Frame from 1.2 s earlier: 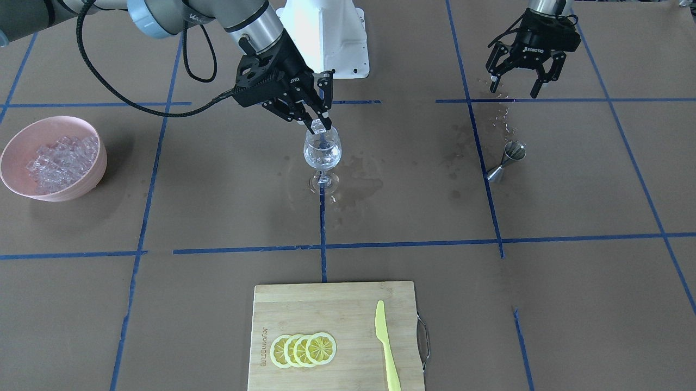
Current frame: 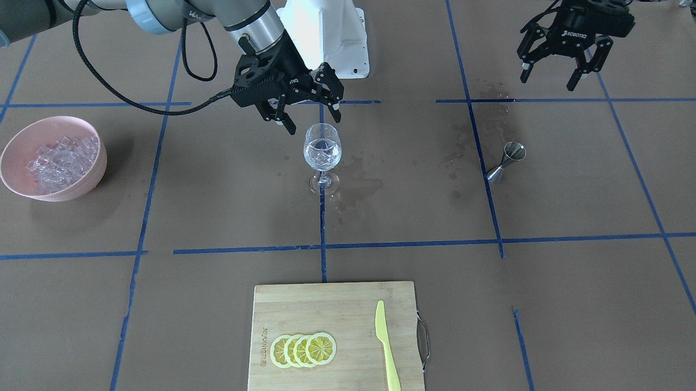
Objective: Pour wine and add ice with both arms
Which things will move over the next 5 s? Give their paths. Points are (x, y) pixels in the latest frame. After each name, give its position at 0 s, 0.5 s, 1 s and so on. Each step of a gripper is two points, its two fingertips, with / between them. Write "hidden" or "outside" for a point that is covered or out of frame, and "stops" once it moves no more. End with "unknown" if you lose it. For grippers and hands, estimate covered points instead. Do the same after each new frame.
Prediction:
robot's left gripper: (566, 90)/(524, 82) (618, 96)/(566, 89) outside/(641, 116) outside outside outside outside outside outside stops
robot's right gripper: (340, 122)/(298, 133) (297, 134)/(252, 141) (209, 170)/(157, 178) (98, 199)/(38, 210) outside outside outside outside outside outside outside

